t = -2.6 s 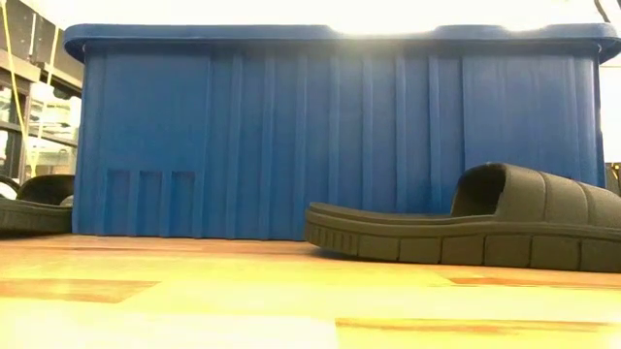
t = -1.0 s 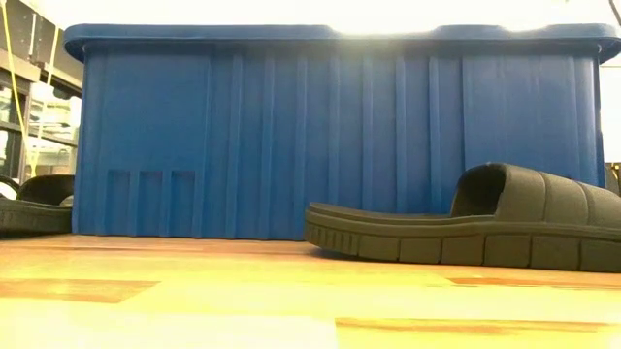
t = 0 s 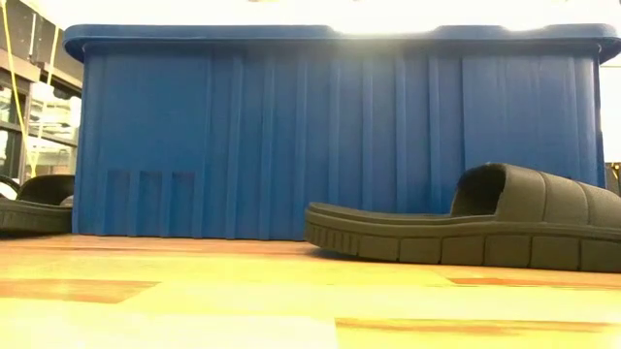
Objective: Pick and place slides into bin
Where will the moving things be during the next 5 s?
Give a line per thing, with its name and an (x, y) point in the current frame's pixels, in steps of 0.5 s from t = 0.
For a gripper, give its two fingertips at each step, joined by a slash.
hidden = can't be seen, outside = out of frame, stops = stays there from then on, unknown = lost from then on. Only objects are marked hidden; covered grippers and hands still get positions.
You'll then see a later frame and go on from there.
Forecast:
right gripper: outside (274, 17)/(278, 23) (265, 60)/(269, 65) (257, 102)/(261, 108) (255, 125)/(259, 130) (254, 136)/(258, 142) (254, 134)/(266, 145) (257, 131)/(283, 153) stops

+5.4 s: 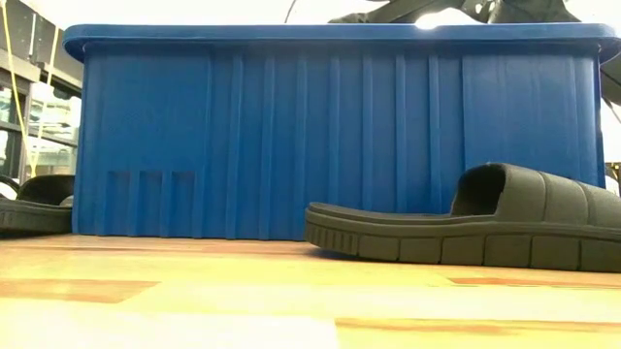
right gripper: (259, 135)/(285, 157) (259, 135)/(285, 157) (259, 134)/(285, 156) (259, 129)/(285, 152) (260, 116)/(286, 139) (262, 85)/(288, 108) outside outside outside outside outside

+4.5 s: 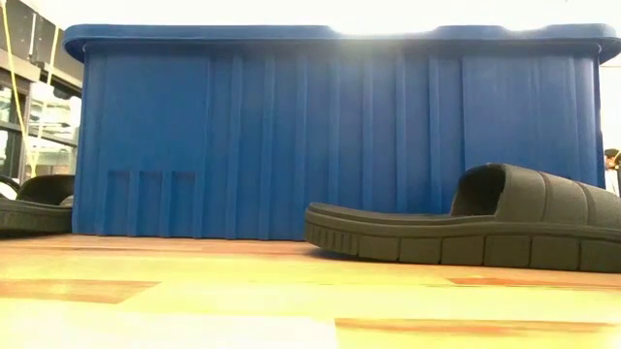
right gripper: outside outside outside outside outside outside (604, 157)/(619, 189) (573, 129)/(591, 167) (554, 133)/(579, 173) (539, 147)/(573, 186) (522, 163)/(559, 197)

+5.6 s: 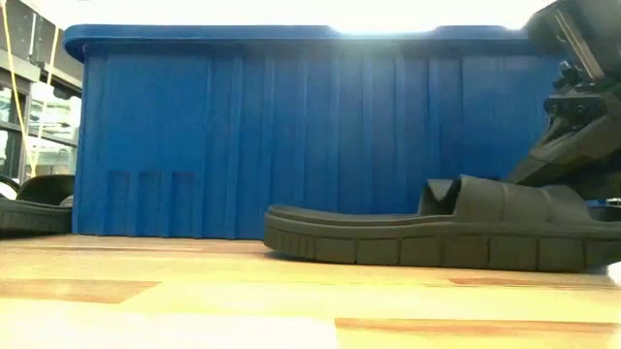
dark olive slide sandal: (448, 228) (435, 162) (378, 1) hidden hidden hidden hidden hidden hidden hidden hidden
right gripper: (493, 192)/(505, 201) (495, 93)/(506, 104) outside outside outside outside outside outside outside outside outside

